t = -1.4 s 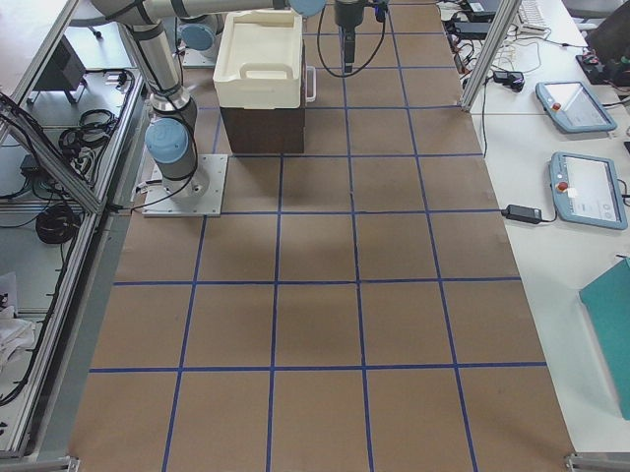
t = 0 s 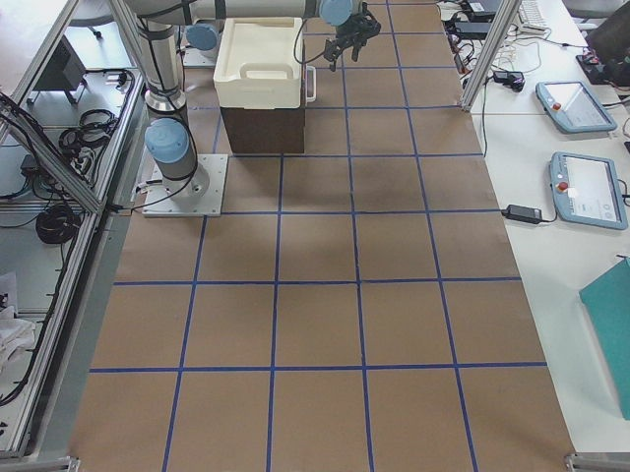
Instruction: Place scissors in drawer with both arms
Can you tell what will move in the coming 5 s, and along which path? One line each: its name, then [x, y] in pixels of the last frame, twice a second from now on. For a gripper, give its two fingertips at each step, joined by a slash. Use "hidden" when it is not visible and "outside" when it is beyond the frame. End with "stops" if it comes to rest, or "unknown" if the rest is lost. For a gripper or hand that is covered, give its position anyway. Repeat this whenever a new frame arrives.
robot's left gripper: outside outside outside outside [319, 0]/outside [320, 9]/[302, 7] [316, 16]/[299, 13] [312, 19]/[294, 17] stops
robot's right gripper: [353, 62]/[333, 71] [348, 71]/[326, 75] [345, 80]/[323, 81] [339, 84]/[318, 83] [335, 87]/[314, 84] [334, 87]/[313, 84] [332, 88]/[311, 84] [329, 90]/[309, 85] [329, 91]/[309, 86] [330, 93]/[309, 88] [336, 91]/[315, 88]

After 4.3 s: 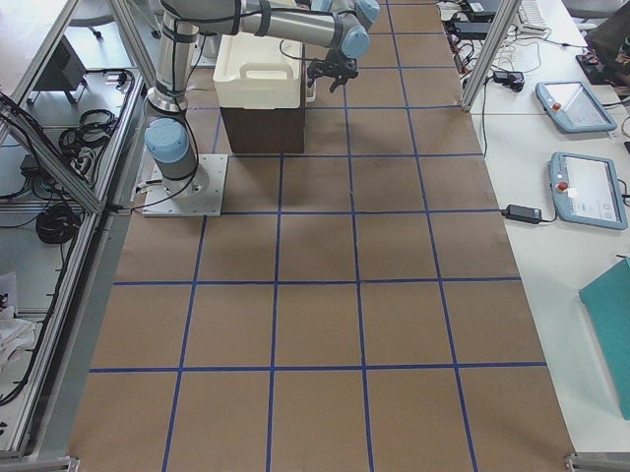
wooden drawer with white handle: [282, 88] [287, 88] [292, 87] [298, 87] [301, 87] [305, 88] [308, 88] [313, 88] [319, 88] [323, 89] [326, 89]
robot's left gripper: [310, 19]/[292, 18] [310, 21]/[294, 19] [309, 23]/[295, 21] [308, 21]/[299, 20] [309, 21]/[299, 20] [308, 22]/[298, 21] [308, 22]/[300, 21] [309, 19]/[302, 18] [316, 3]/[309, 3] outside outside
robot's right gripper: [329, 92]/[309, 87] [332, 92]/[312, 88] [341, 89]/[320, 88] [347, 88]/[327, 88] [352, 87]/[331, 87] [355, 87]/[334, 88] [358, 87]/[338, 89] [363, 86]/[343, 89] [368, 85]/[348, 89] [371, 87]/[352, 91] [374, 88]/[354, 93]

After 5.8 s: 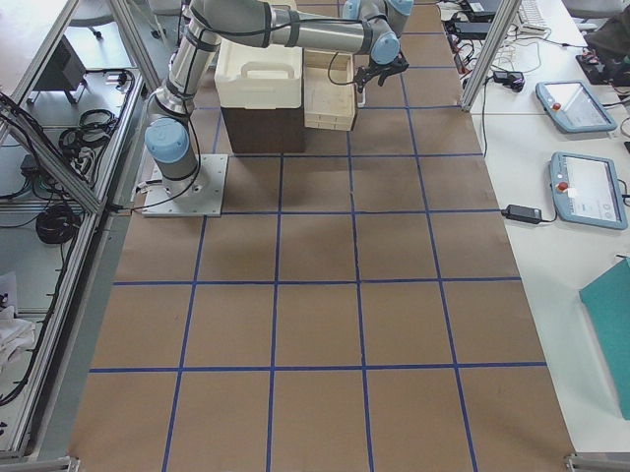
orange-handled scissors: hidden hidden hidden hidden hidden hidden [334, 72] [327, 77] [320, 82] stops
robot's left gripper: outside [343, 1]/[333, 1] [341, 6]/[331, 6] [338, 18]/[328, 18] [338, 36]/[328, 36] [339, 62]/[329, 63] [336, 78]/[326, 78] [327, 83]/[318, 82] [324, 85]/[314, 84] stops
robot's right gripper: [379, 87]/[360, 92] [380, 87]/[361, 93] [380, 88]/[361, 94] [381, 77]/[362, 84] [384, 62]/[367, 74] [384, 60]/[376, 78] [368, 58]/[364, 75] [360, 48]/[358, 66] [356, 46]/[357, 65] stops

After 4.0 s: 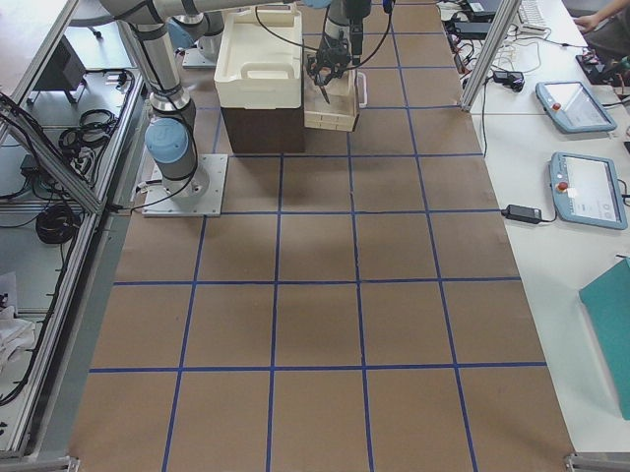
robot's left gripper: [324, 85]/[314, 84] [323, 87]/[314, 86] [325, 85]/[312, 84] [328, 77]/[312, 76] [340, 35]/[325, 36] outside outside outside stops

